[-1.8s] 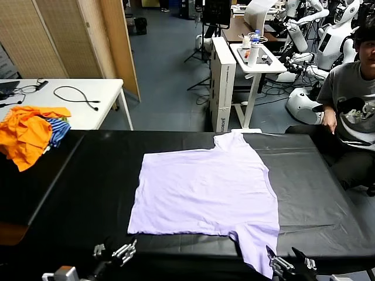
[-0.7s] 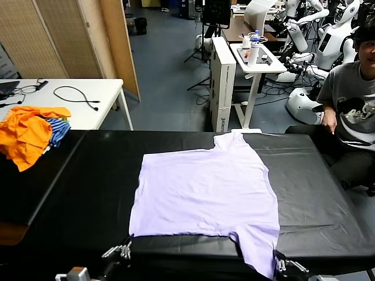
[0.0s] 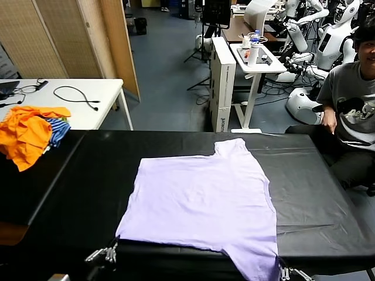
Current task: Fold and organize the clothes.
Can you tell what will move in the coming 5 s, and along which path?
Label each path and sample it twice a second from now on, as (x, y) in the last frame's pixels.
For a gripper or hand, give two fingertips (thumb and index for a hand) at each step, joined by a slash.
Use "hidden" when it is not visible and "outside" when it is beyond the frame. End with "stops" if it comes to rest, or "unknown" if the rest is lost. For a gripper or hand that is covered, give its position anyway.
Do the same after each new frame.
lavender t-shirt: (206, 205) (205, 198) (205, 191) (204, 185) (203, 185) (203, 185) (203, 186) (196, 195) (187, 207) stops
robot's left gripper: (118, 229)/(120, 229) (124, 204)/(126, 204) (127, 191)/(130, 191) (131, 189)/(133, 189) (119, 197)/(140, 198) (120, 204)/(142, 204) (128, 205)/(133, 205) (114, 219)/(116, 218) (103, 231)/(106, 231) (82, 223)/(109, 221) (102, 189)/(124, 187)
robot's right gripper: (275, 245)/(273, 245) (270, 204)/(268, 204) (265, 193)/(263, 193) (263, 187)/(260, 187) (277, 200)/(254, 203) (277, 210)/(257, 212) (268, 216)/(265, 216) (260, 232)/(258, 232) (266, 245)/(252, 249) (273, 227)/(247, 232) (277, 180)/(254, 182)

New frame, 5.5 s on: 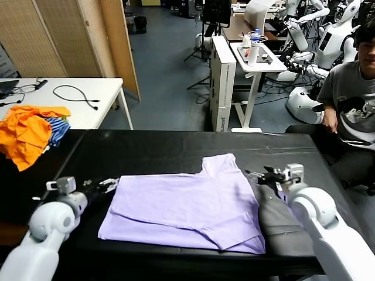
lavender t-shirt: (186, 208) (186, 208) (186, 208) (186, 207) (186, 206) (185, 208) (183, 213) (181, 218) (179, 221) stops
hand on the right: outside outside outside outside outside outside outside (369, 143)/(367, 151) (358, 125)/(354, 130) (348, 106)/(340, 109) (347, 105)/(339, 108)
robot's left gripper: (102, 175)/(122, 174) (110, 176)/(129, 175) (115, 178)/(132, 176) (123, 178)/(125, 178) (123, 175)/(124, 175) (118, 174)/(120, 174) (116, 181)/(118, 181) (109, 190)/(111, 190) (108, 202)/(110, 202) (89, 215)/(109, 216) (68, 206)/(95, 204)
robot's right gripper: (261, 163)/(241, 166) (249, 163)/(230, 166) (242, 161)/(225, 165) (236, 161)/(230, 162) (235, 160)/(234, 160) (239, 157)/(237, 158) (248, 177)/(246, 177) (249, 199)/(247, 200) (247, 217)/(245, 218) (255, 214)/(234, 223) (258, 201)/(236, 208)

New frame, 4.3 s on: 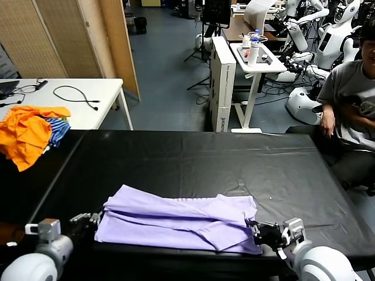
lavender t-shirt: (178, 222) (178, 222) (178, 222) (178, 222) (178, 222) (179, 220) (182, 215) (185, 209) stops
hand on the right: (348, 106)/(340, 109) (347, 105)/(339, 108) (346, 104)/(339, 107) (348, 108)/(341, 111) (361, 130)/(357, 135) (369, 144)/(366, 150) (368, 145)/(365, 151) stops
robot's left gripper: (100, 207)/(107, 207) (74, 216)/(101, 215) (83, 192)/(107, 190) (100, 194)/(122, 194) (100, 201)/(122, 202) (114, 201)/(118, 201) (124, 193)/(126, 193) (113, 188)/(128, 189) (113, 183)/(134, 185) (122, 186)/(142, 188) (122, 186)/(139, 188)
robot's right gripper: (250, 216)/(239, 221) (256, 209)/(234, 217) (262, 193)/(240, 197) (263, 189)/(241, 191) (262, 192)/(241, 194) (248, 194)/(246, 194) (254, 183)/(252, 184) (264, 184)/(244, 185) stops

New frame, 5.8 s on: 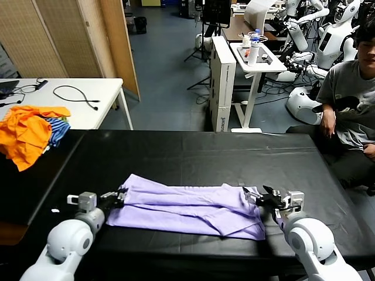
lavender t-shirt: (185, 209) (185, 209) (185, 209) (186, 210) (186, 210) (186, 210) (186, 210) (186, 210) (186, 210) (160, 206) (141, 202)
robot's left gripper: (127, 187)/(132, 187) (126, 185)/(128, 185) (123, 183)/(125, 184) (117, 194)/(120, 194) (116, 208)/(118, 208) (95, 207)/(117, 206) (110, 202)/(132, 199) (109, 207)/(129, 203) (122, 207)/(125, 206) (89, 193)/(92, 193) (93, 183)/(96, 183)

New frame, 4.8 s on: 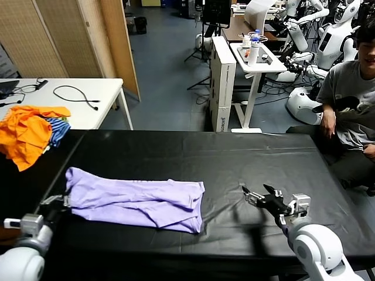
lavender t-shirt: (137, 202) (147, 203) (157, 204) (166, 205) (167, 205) (167, 205) (167, 205) (169, 206) (171, 207) (169, 206) (166, 205)
robot's left gripper: (71, 185)/(74, 185) (130, 181)/(133, 181) (172, 187)/(175, 188) (183, 190)/(186, 190) (189, 194)/(203, 195) (153, 172)/(176, 174) (137, 176)/(160, 177) (133, 178)/(156, 178) (131, 185)/(152, 184) (132, 193)/(150, 189) (138, 195)/(152, 189)
robot's right gripper: (264, 182)/(242, 184) (272, 184)/(250, 186) (274, 189)/(251, 190) (272, 189)/(249, 190) (257, 188)/(236, 192) (226, 190)/(205, 200) (208, 191)/(190, 198) (199, 204)/(197, 204) (222, 190)/(201, 197) (235, 182)/(212, 189) (237, 179)/(213, 186)

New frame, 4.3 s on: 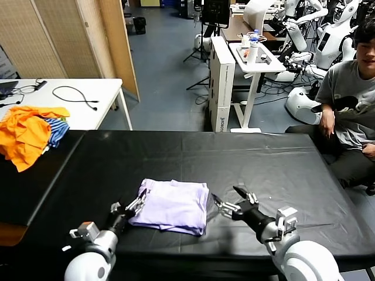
lavender t-shirt: (171, 207) (167, 205) (164, 204) (141, 200) (107, 193) (116, 186) (144, 198) (144, 198) (144, 198) (153, 196) (168, 192)
robot's left gripper: (129, 191)/(149, 188) (137, 195)/(153, 189) (143, 193)/(147, 191) (114, 185)/(117, 185) (59, 164)/(64, 165) (131, 176)/(134, 176) (170, 188)/(182, 190) (146, 172)/(170, 176) (134, 171)/(159, 175) (120, 169)/(146, 172) (117, 172)/(143, 172)
robot's right gripper: (232, 185)/(210, 191) (236, 180)/(213, 187) (237, 179)/(213, 187) (244, 181)/(221, 188) (246, 184)/(223, 190) (248, 185)/(226, 192) (240, 188)/(219, 193) (214, 201)/(195, 202) (187, 203)/(169, 205) (182, 199)/(180, 199) (206, 184)/(198, 186)

